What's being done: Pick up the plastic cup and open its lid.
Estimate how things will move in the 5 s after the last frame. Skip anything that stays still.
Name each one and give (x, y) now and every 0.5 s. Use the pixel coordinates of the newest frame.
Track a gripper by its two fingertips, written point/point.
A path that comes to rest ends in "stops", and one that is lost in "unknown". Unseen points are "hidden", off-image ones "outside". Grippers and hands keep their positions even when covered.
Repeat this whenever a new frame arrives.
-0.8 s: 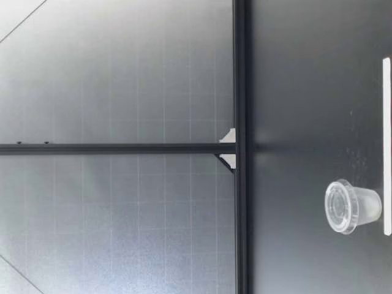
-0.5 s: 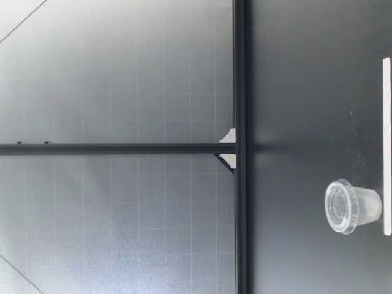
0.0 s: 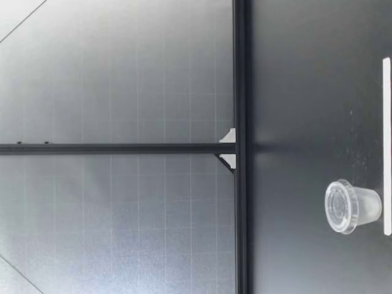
clear plastic cup with lid: (352, 206) (352, 206) (352, 206) (352, 206) (352, 206) (352, 206) (352, 214) (352, 219) (354, 222) (356, 222) (341, 217)
robot's left gripper: outside outside (264, 291)/outside (298, 250)/(335, 268) (320, 217)/(361, 229) (329, 208)/(371, 218) (334, 204)/(376, 214) (333, 202)/(375, 211) (336, 221)/(380, 236) (337, 218)/(376, 232) (340, 216)/(370, 226)
robot's right gripper: outside (97, 38)/(97, 38) (166, 116)/(166, 116) (227, 159)/(227, 159) (263, 178)/(263, 178) (297, 190)/(297, 190) (321, 185)/(321, 185) (334, 177)/(334, 177) (336, 177)/(336, 177) (342, 191)/(342, 191) (340, 198)/(340, 198)

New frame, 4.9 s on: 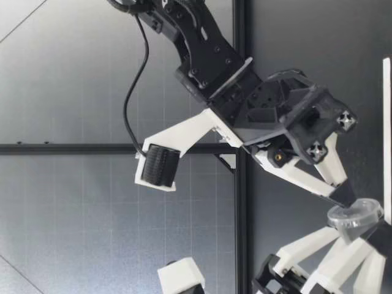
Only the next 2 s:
clear plastic cup with lid: (356, 222) (279, 198) (201, 175) (124, 151) (123, 152)
robot's left gripper: (338, 216)/(373, 227) (341, 216)/(364, 223) (218, 169)/(225, 170) (129, 143)/(120, 143) (125, 145)/(114, 145)
robot's right gripper: (340, 198)/(340, 198) (324, 184)/(324, 184) (104, 127)/(103, 127) (141, 91)/(84, 105) (145, 112)/(83, 117)

